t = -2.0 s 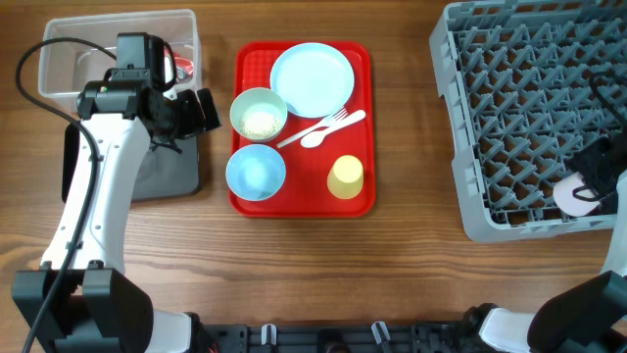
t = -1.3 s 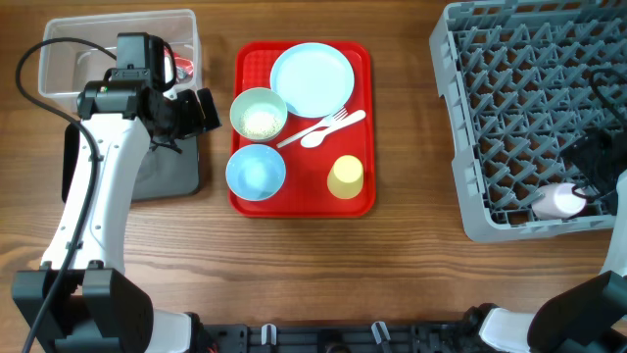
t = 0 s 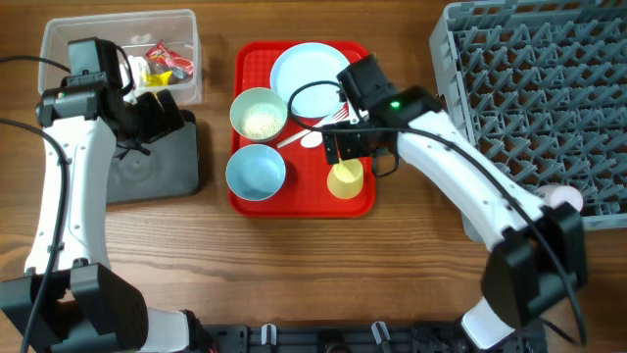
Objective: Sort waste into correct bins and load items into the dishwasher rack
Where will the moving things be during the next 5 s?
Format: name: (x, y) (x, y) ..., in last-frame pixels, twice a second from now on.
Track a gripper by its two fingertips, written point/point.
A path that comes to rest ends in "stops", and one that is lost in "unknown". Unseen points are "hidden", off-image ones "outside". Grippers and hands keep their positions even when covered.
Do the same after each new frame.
yellow cup: (345, 177) (345, 177) (345, 177) (345, 178) (351, 189) (350, 190) (348, 190) (347, 190) (351, 190) (358, 164) (449, 166)
robot's right gripper: (330, 151)/(376, 142) (332, 156)/(377, 148) (333, 161)/(378, 153) (327, 170)/(369, 161) (337, 176)/(363, 170) (333, 178)/(370, 171) (329, 184)/(367, 176) (331, 188)/(368, 181) (337, 187)/(364, 182) (348, 154)/(378, 151) (461, 138)/(497, 146)

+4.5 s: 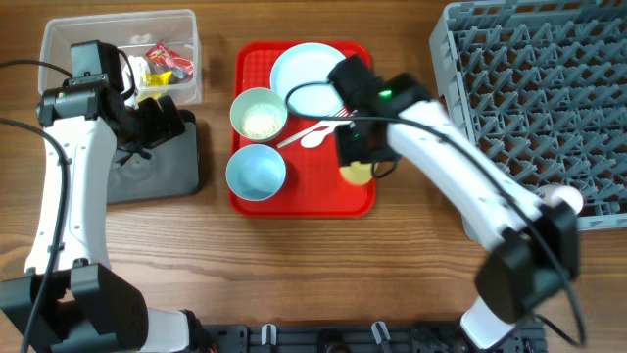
pale pink cup: (557, 202) (557, 202) (557, 202) (557, 202) (557, 202) (557, 202) (555, 201) (555, 201) (555, 201) (549, 200) (536, 196)
yellow cup: (358, 164) (449, 166) (540, 168) (618, 165) (591, 179) (596, 190) (596, 196) (595, 196) (595, 196) (589, 197) (576, 198)
robot's right gripper: (348, 154)/(378, 151) (461, 138)/(497, 146) (559, 145)/(593, 165) outside (598, 162)/(621, 187) (603, 174)/(623, 202) (595, 165)/(624, 211) (611, 179)/(617, 189) (609, 186)/(618, 198) (617, 182)/(625, 196) (600, 184)/(611, 201)

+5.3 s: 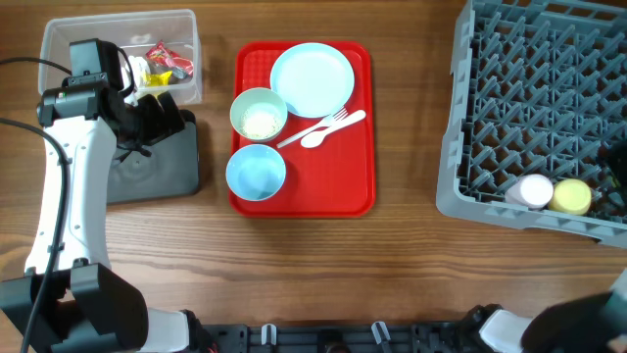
pale pink cup: (530, 192) (530, 192) (530, 192) (530, 192) (530, 192) (530, 192) (531, 193) (538, 197) stops
yellow cup: (569, 197) (569, 197) (569, 197) (570, 197) (571, 197) hidden hidden (583, 199) (583, 199) hidden (583, 199)
robot's right gripper: (601, 155)/(619, 180) (573, 172)/(593, 195) (569, 180)/(588, 203) (582, 176)/(600, 200) (551, 117)/(584, 144) (446, 120)/(482, 134) (448, 151)/(479, 164) (454, 180)/(475, 189) (458, 187)/(479, 194) (457, 173)/(482, 182) (549, 171)/(593, 215)

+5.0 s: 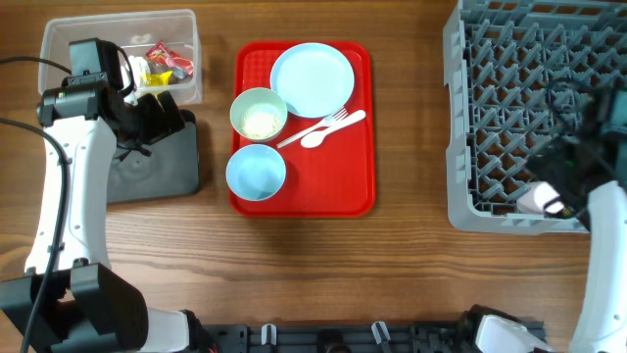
robot's right gripper: (549, 171)/(593, 215) (571, 169)/(608, 214) (565, 167)/(600, 207) (563, 177)/(598, 215) (575, 185)/(599, 212) (570, 189)/(595, 218) (572, 193)/(587, 211) (566, 179)/(594, 211) (542, 126)/(579, 154) (384, 110)/(424, 111) (281, 138)/(314, 134)

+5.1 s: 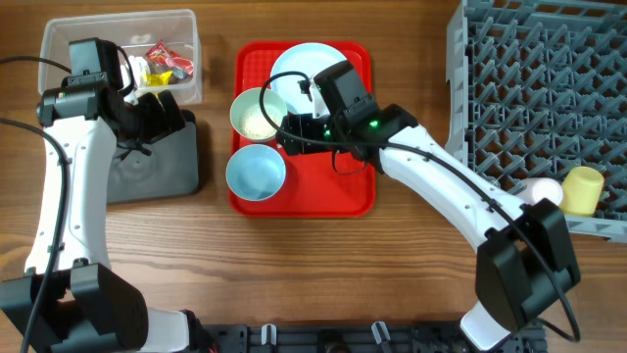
pale green bowl: (259, 115) (259, 115) (259, 115) hidden hidden hidden (192, 135) (166, 155) (159, 159) (145, 142) (129, 135)
white rice: (260, 124) (260, 124) (260, 124) hidden hidden hidden (188, 148) (159, 166) (153, 171) (141, 165) (138, 175)
robot's left gripper: (134, 143)/(180, 120) (171, 120)/(218, 106) (264, 111)/(307, 119) (284, 119)/(302, 125) (291, 124)/(292, 124) (281, 129)/(281, 129) (221, 117)/(221, 117) (177, 132)/(177, 132) (173, 145)/(173, 145) (141, 128)/(141, 128) (122, 125)/(122, 125)
robot's right gripper: (278, 137)/(311, 134) (317, 126)/(352, 130) (363, 129)/(399, 138) (369, 134)/(405, 142) (371, 137)/(408, 144) (373, 138)/(409, 145) (377, 138)/(415, 143) (377, 137)/(416, 142) (378, 140)/(417, 145) stops

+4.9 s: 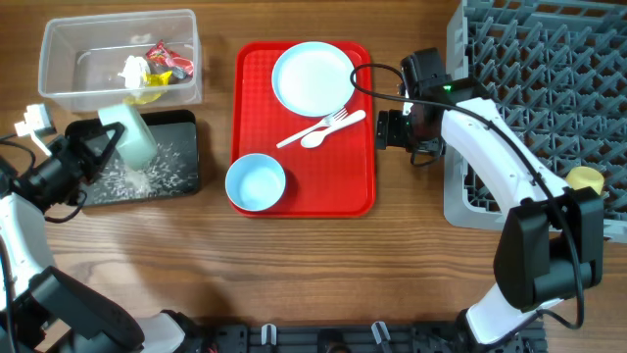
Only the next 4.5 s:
pale green bowl: (128, 135) (127, 133) (109, 139) (95, 135) (92, 131) (139, 109) (214, 80) (256, 98) (265, 119) (265, 119)
robot's left gripper: (122, 126)/(122, 126) (119, 125)/(119, 125) (97, 131)/(97, 131) (88, 130)/(88, 129) (83, 125)/(83, 125) (111, 94)/(111, 94) (230, 71)/(230, 71) (281, 88)/(281, 88) (280, 103)/(284, 104) (258, 106)/(304, 108)

